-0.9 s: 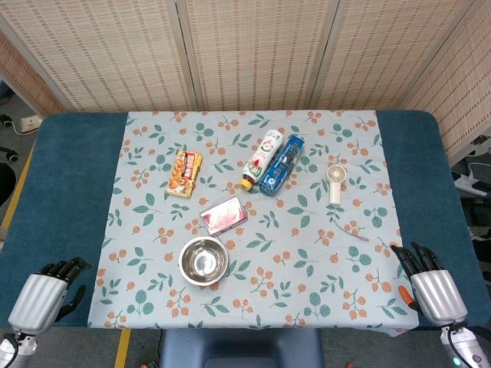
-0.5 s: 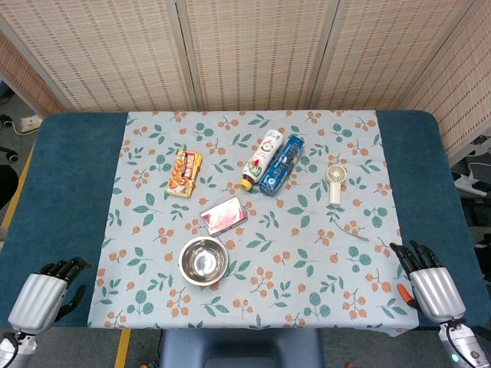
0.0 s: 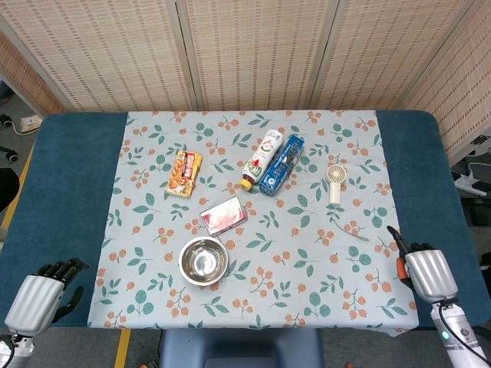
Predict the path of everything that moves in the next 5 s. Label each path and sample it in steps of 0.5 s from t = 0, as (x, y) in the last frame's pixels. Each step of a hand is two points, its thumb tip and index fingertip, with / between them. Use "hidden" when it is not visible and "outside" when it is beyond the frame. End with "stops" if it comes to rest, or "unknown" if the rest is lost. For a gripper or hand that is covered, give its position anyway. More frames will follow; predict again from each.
right robot hand: (399, 258)/(387, 227) (379, 234)/(367, 209) (356, 222)/(348, 198) (357, 214)/(350, 191) (361, 209)/(354, 186) (357, 212)/(351, 190) (353, 213)/(347, 190) (350, 211)/(345, 188) (349, 208)/(344, 186) stops

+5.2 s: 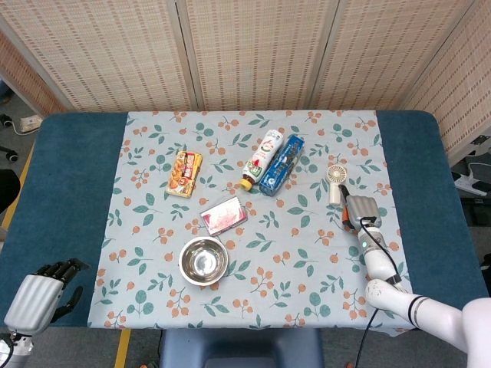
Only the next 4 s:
right robot hand: (345, 207)/(340, 185) (342, 207)/(337, 185) (342, 206)/(338, 183) (345, 205)/(340, 183) (347, 204)/(343, 182) (349, 203)/(345, 180) (350, 203)/(344, 182) (365, 217)/(355, 193) (388, 234)/(378, 205)

